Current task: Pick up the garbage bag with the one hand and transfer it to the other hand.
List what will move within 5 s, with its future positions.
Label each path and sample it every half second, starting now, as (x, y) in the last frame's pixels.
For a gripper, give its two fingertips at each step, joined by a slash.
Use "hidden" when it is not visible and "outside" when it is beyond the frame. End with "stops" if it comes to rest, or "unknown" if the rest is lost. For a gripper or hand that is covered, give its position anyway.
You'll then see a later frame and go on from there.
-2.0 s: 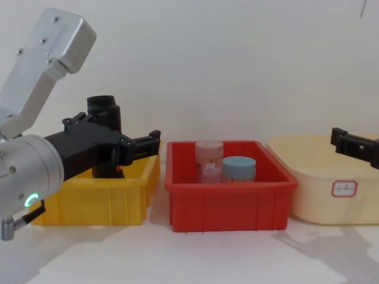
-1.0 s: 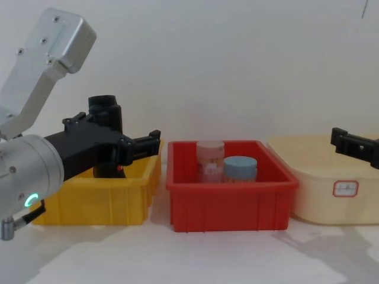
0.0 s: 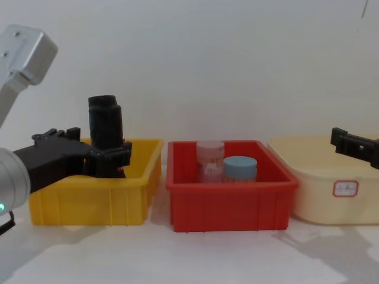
black garbage bag roll: (108, 158) (108, 158) (108, 158) (108, 158) (113, 157) (124, 141) (134, 103) (152, 73) (213, 80) (284, 95) (332, 107)
robot's left gripper: (81, 130)/(130, 146) (72, 138)/(121, 149) (78, 133)/(125, 141) (84, 125)/(129, 133) (107, 124)/(140, 130) (116, 112)/(138, 116) (112, 58)/(135, 61) (144, 36)/(167, 37) (204, 41)/(227, 40) (284, 58)/(308, 56) (332, 70)/(358, 66)

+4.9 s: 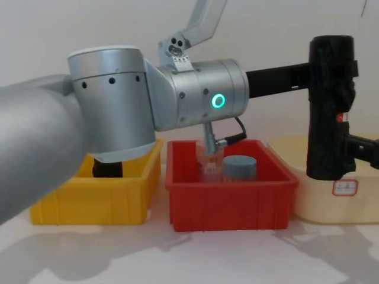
black garbage bag roll: (330, 108) (340, 106) (345, 106) (347, 105) (348, 105) (348, 105) (351, 103) (357, 100) hidden hidden hidden
robot's left gripper: (327, 69)/(352, 65) (343, 69)/(368, 65) (348, 68)/(373, 64) (348, 67)/(373, 63) (348, 67)/(373, 63) (348, 67)/(373, 63) (348, 67)/(373, 63) (339, 68)/outside (336, 69)/outside stops
robot's right gripper: (333, 138)/outside (333, 138)/outside (331, 135)/outside (316, 128)/(369, 121) (307, 133)/(358, 127) (311, 139)/(351, 135) (322, 134)/(350, 131) (326, 130)/(355, 128) (356, 126)/outside outside outside

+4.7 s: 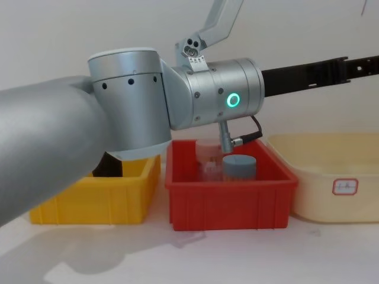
robot's left gripper: (336, 69)/outside (325, 64)/(376, 55) (274, 38)/(322, 23) (234, 26)/(280, 9) (218, 24)/(264, 7) (214, 23)/(259, 7) stops
robot's right gripper: outside outside (369, 62)/outside (303, 70)/(348, 65) (247, 96)/(291, 90) (222, 125)/(264, 115) (220, 152)/(259, 141) (220, 157)/(257, 149) (215, 158)/(251, 151) (214, 160)/(249, 154) (213, 163)/(248, 156)

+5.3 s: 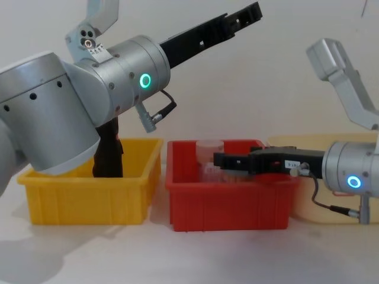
robot's right gripper: (214, 162)/(249, 154) (216, 146)/(251, 140) (217, 147)/(252, 140) (215, 153)/(250, 146) (213, 161)/(247, 153) (214, 166)/(248, 159) (216, 158)/(251, 151) (224, 121)/(261, 117) (226, 111)/(265, 107) (218, 132)/(256, 125) (217, 145)/(254, 135)

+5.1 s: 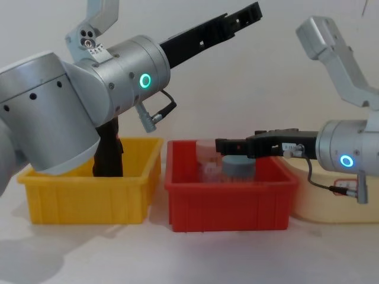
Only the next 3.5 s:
small jar with blue lid: (239, 182) (239, 182) (239, 182) (239, 182) (238, 182) (239, 180) (249, 157) (290, 126)
robot's right gripper: (217, 147)/(254, 137) (214, 154)/(251, 144) (217, 159)/(255, 149) (219, 162)/(256, 152) (218, 165)/(255, 156) (223, 166)/(248, 160) (230, 145)/(254, 139) (272, 106)/(297, 100)

